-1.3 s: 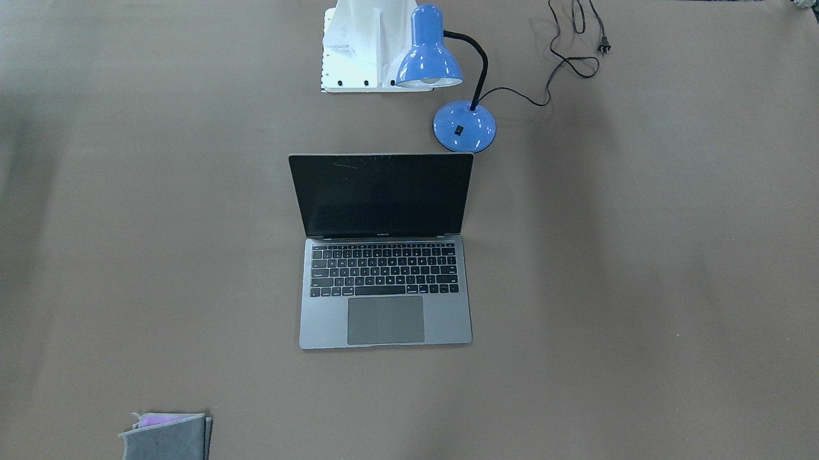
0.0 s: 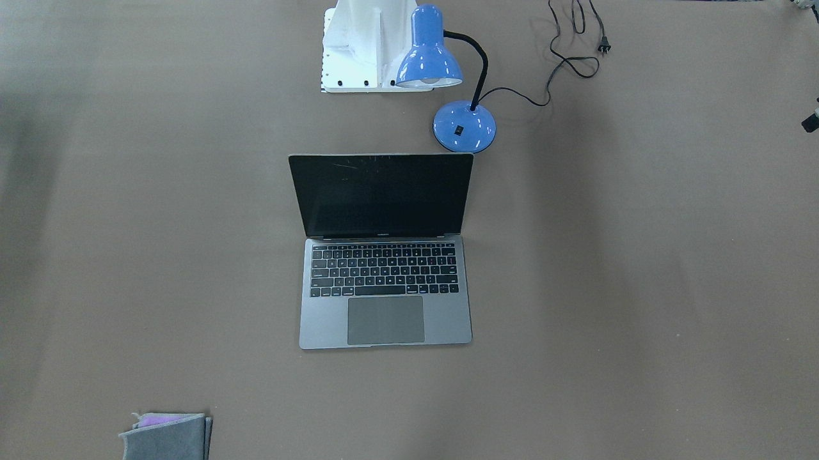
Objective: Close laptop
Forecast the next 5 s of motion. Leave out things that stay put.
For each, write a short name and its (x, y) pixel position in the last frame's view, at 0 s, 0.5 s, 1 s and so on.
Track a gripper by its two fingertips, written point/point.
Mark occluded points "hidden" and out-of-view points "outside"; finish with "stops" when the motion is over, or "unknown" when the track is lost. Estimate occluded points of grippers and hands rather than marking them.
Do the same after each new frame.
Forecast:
grey laptop: (383, 250) (383, 250) (383, 250) (383, 250) (383, 250) (383, 250) (383, 251) (383, 257) (383, 263) (384, 273) (385, 284)
robot's left gripper: outside/(805, 131) (815, 138)/(776, 132) (703, 133)/(670, 131) (553, 126)/(549, 126) (495, 115)/(495, 115) (463, 124)/(463, 124) (452, 138)/(452, 138) (457, 157)/(457, 157) (460, 186)/(460, 186) (466, 225)/(466, 225) (463, 278)/(463, 278)
robot's right gripper: outside outside (86, 151)/(45, 159) (208, 106)/(206, 107) (286, 103)/(286, 103) (305, 127)/(305, 127) (301, 144)/(301, 144) (305, 153)/(305, 153) (307, 166)/(307, 166) (305, 206)/(305, 206) (313, 248)/(313, 248)

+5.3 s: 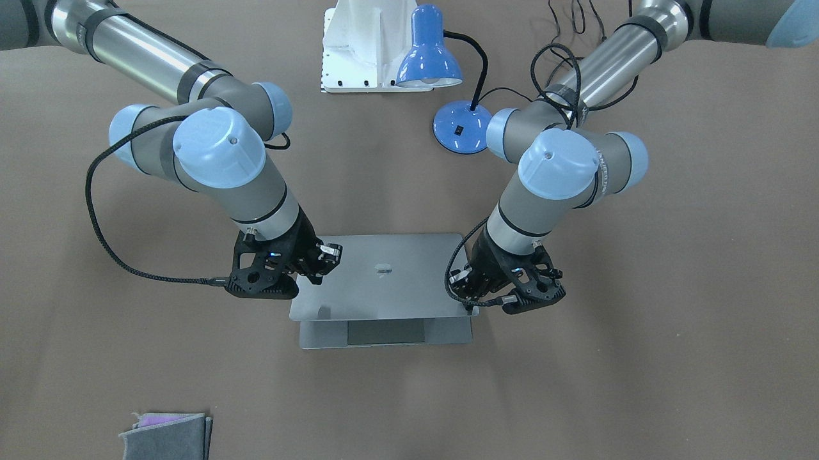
robot's left gripper: (464, 305)/(464, 305) (460, 323)/(460, 323) (453, 321)/(453, 321) (496, 282)/(485, 284) (667, 196)/(623, 193) outside/(777, 123) outside outside stops
robot's right gripper: (314, 272)/(314, 272) (311, 294)/(311, 294) (314, 294)/(314, 294) (294, 289)/(293, 289) (147, 266)/(116, 269) outside outside outside stops

